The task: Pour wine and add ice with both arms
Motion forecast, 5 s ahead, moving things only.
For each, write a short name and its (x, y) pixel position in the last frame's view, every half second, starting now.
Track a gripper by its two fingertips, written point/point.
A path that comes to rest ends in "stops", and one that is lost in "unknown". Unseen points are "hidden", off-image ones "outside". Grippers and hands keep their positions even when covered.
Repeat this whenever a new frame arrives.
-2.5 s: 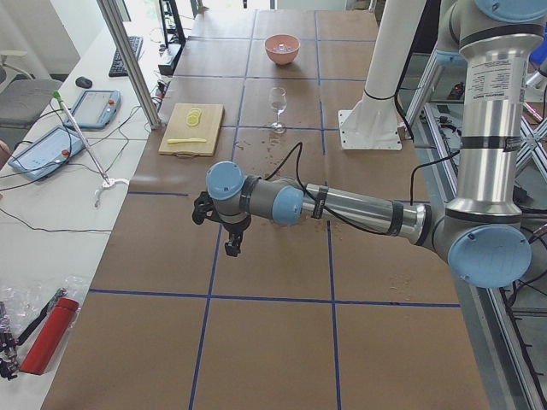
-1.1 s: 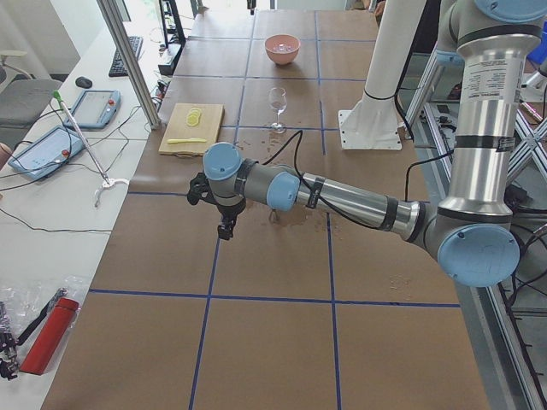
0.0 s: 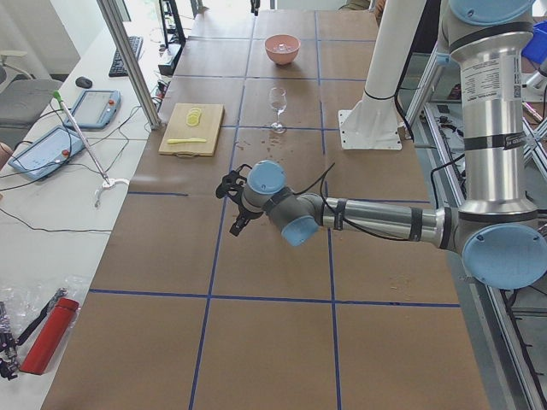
small metal jigger: hidden hidden (273, 209) (273, 209) (273, 209) (273, 209) (273, 209) (273, 206) (272, 202) (272, 199) (273, 174)
robot's left gripper: (237, 230)/(252, 210) (262, 236)/(274, 218) (273, 238)/(286, 219) (286, 232)/(295, 213) (283, 223)/(289, 203) (275, 223)/(280, 203) (270, 222)/(274, 204) (269, 221)/(273, 205) (268, 216)/(270, 207) (268, 204)/(269, 200) (269, 170)/(270, 166)

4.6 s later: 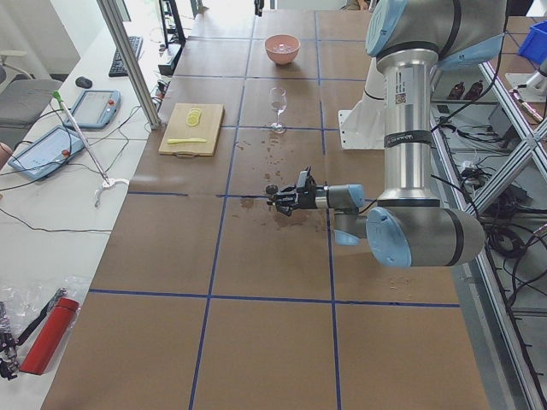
small metal jigger: (272, 198) (273, 170) (275, 143) (277, 119) (278, 103) (277, 100) (275, 98) (273, 97) (271, 96) (270, 94) (269, 92)
robot's left gripper: (268, 202)/(269, 198) (269, 164)/(271, 160) (270, 127)/(272, 124) (273, 109)/(275, 106) (273, 107)/(275, 105) (272, 102)/(274, 101) (270, 101)/(273, 101) (267, 99)/(270, 101) (266, 98)/(268, 101) (263, 95)/(265, 99) (263, 94)/(265, 98)

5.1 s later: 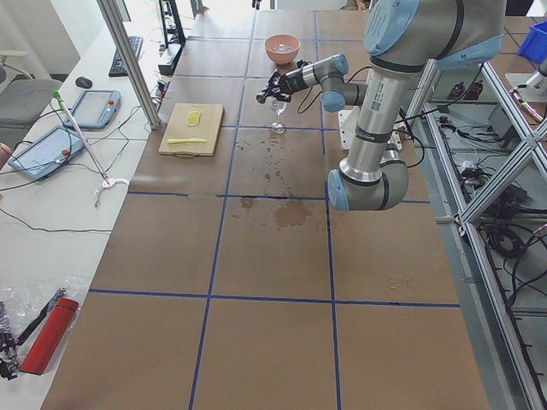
small metal jigger: (268, 91) (267, 91) (265, 94) (267, 142) (268, 183) (269, 189) (271, 191) (273, 193) (275, 194) stops
robot's left gripper: (263, 93)/(265, 98) (261, 90)/(264, 94) (261, 103)/(263, 104) (262, 143)/(265, 142) (263, 187)/(265, 183) (263, 194)/(265, 190) (267, 196)/(269, 192) (269, 197)/(271, 193) (270, 200)/(275, 192) (271, 205)/(280, 189) (272, 205)/(281, 189)

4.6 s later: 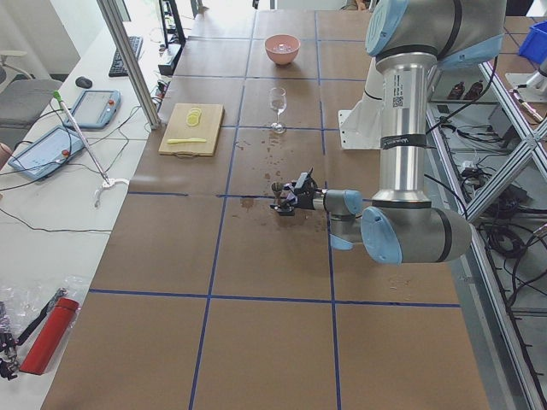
robot's left gripper: (271, 206)/(280, 189) (272, 205)/(282, 189) (280, 208)/(291, 192) (289, 215)/(303, 199) (280, 227)/(293, 209) (264, 235)/(277, 214) (261, 224)/(273, 200) (260, 219)/(268, 193) (252, 229)/(260, 203) stops
robot's right gripper: (256, 10)/(254, 9) (256, 10)/(254, 9) (257, 10)/(254, 9) (257, 11)/(255, 9) (257, 10)/(255, 9) (254, 10)/(252, 7) (254, 17)/(252, 12) (260, 25)/(259, 21) (275, 33)/(277, 28) (281, 42)/(284, 36) (282, 47)/(286, 41)

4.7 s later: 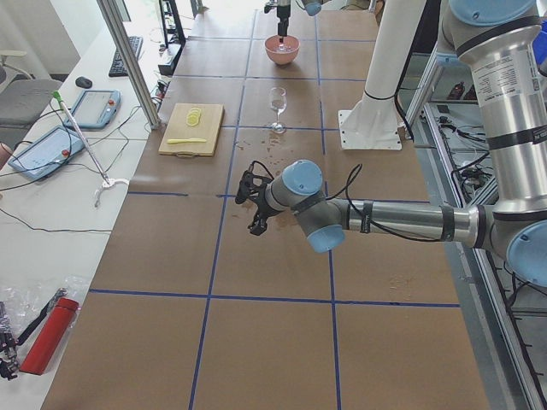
clear ice cube: (281, 49) (281, 49) (281, 49) (278, 46) (271, 40) (270, 49) (275, 69) (278, 85) (278, 95) (278, 105) (278, 106)
robot's right gripper: (282, 44)/(285, 39) (281, 49)/(285, 43) (279, 51)/(282, 47) (280, 48)/(281, 46) (271, 34)/(272, 33) (271, 61)/(273, 61) (276, 83)/(279, 82) (278, 85)/(280, 85) (277, 86)/(280, 85) (272, 82)/(282, 80) (265, 59)/(275, 57)

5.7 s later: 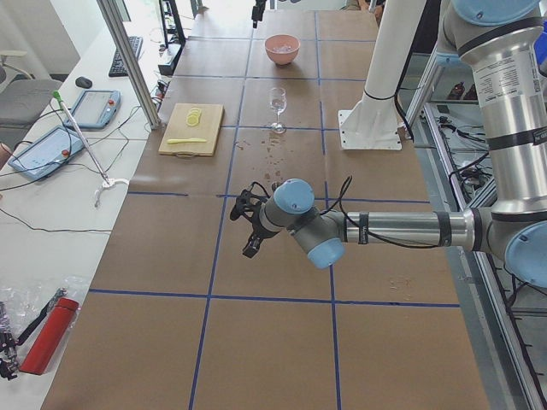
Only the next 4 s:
robot's left gripper: (246, 250)/(258, 226) (261, 253)/(272, 228) (267, 262)/(277, 237) (258, 274)/(269, 248) (242, 280)/(253, 252) (235, 279)/(247, 250) (243, 287)/(255, 258) (235, 281)/(251, 254) (233, 277)/(249, 250)
robot's right gripper: (255, 30)/(261, 23) (263, 12)/(264, 5) (267, 8)/(268, 1) (266, 9)/(266, 2) (261, 10)/(261, 3) stops

